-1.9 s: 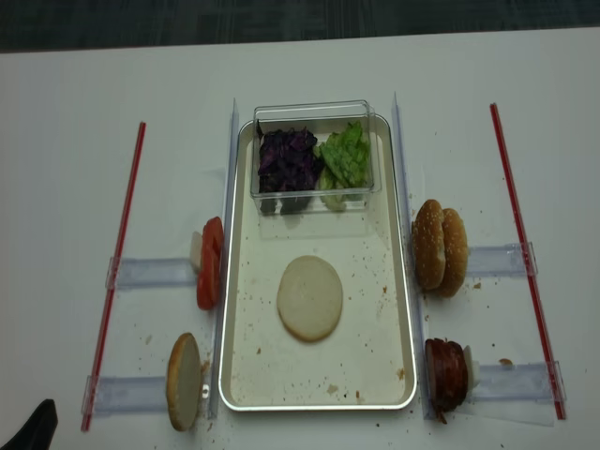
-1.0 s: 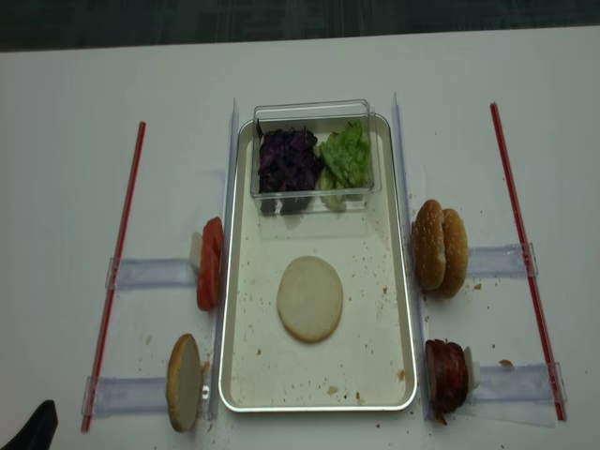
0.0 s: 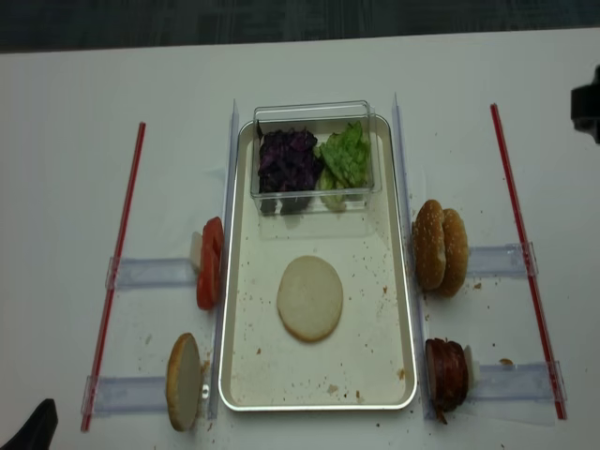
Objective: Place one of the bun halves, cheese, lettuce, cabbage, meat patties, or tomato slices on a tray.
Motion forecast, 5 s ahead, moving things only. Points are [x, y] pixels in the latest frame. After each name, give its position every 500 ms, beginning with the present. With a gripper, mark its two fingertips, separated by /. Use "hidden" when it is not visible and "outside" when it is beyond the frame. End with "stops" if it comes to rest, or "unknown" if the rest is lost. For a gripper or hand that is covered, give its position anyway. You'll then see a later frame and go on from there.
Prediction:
right gripper: outside [518, 82]/[572, 82] [497, 103]/[545, 104] [467, 121]/[511, 119] [426, 136]/[469, 124] [363, 131]/[405, 113] [333, 146]/[372, 126] [326, 149]/[364, 130] [324, 152]/[356, 134] [325, 168]/[356, 153] [330, 175]/[356, 162]

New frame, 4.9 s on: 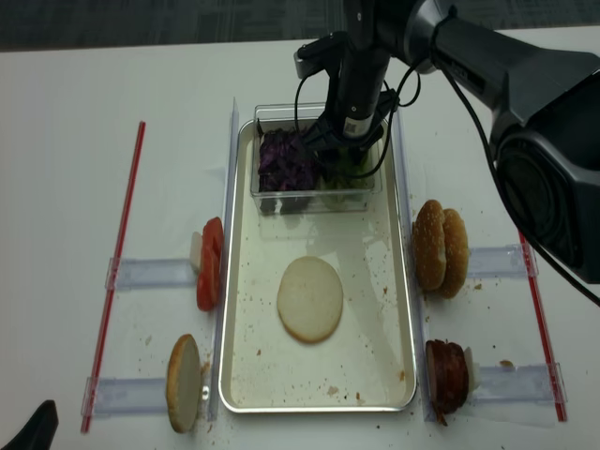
green lettuce leaf: [345, 158] [345, 159] [346, 160] [347, 155] [344, 144] [333, 134] [323, 126] [320, 145] [312, 216] [301, 270] [299, 283]
right gripper: [328, 176]/[357, 162] [334, 172]/[353, 163] [341, 168]/[348, 164] [339, 151]/[343, 149] [332, 128]/[336, 126] [323, 115]/[328, 113] [314, 102]/[320, 101] [310, 119]/[315, 117] [298, 195]/[304, 192] [285, 259]/[290, 255] [282, 278]/[288, 274]

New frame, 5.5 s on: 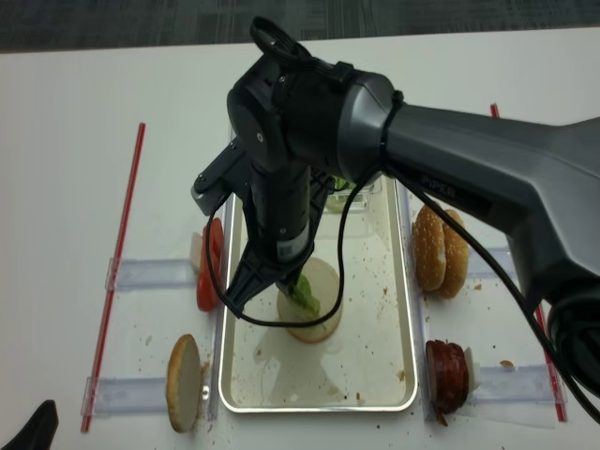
green lettuce leaf: [304, 295] [315, 296] [316, 296] [316, 295] [314, 294] [305, 293] stops
right gripper: [287, 292]/[292, 288] [299, 286]/[305, 282] [299, 290]/[308, 283] [299, 295]/[311, 284] [296, 300]/[316, 282] [286, 307]/[326, 270] [284, 308]/[328, 267] [285, 286]/[329, 238] [292, 258]/[339, 204] [310, 229]/[357, 174] [364, 178]/[414, 133]

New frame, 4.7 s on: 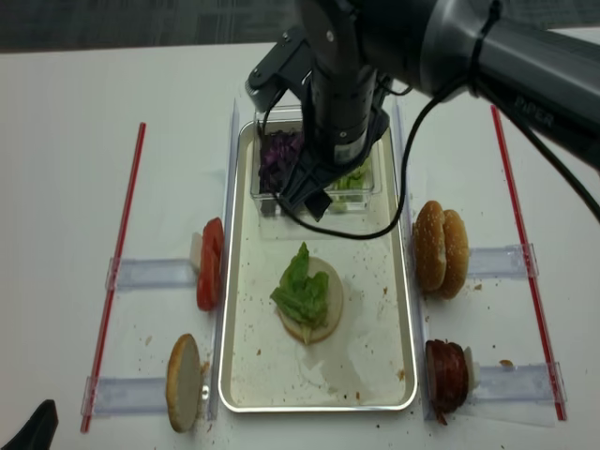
right gripper: [318, 219]/[365, 164] [390, 155]/[442, 116] [453, 118]/[511, 96] [497, 104]/[558, 91] [517, 98]/[579, 94] outside outside outside outside outside outside

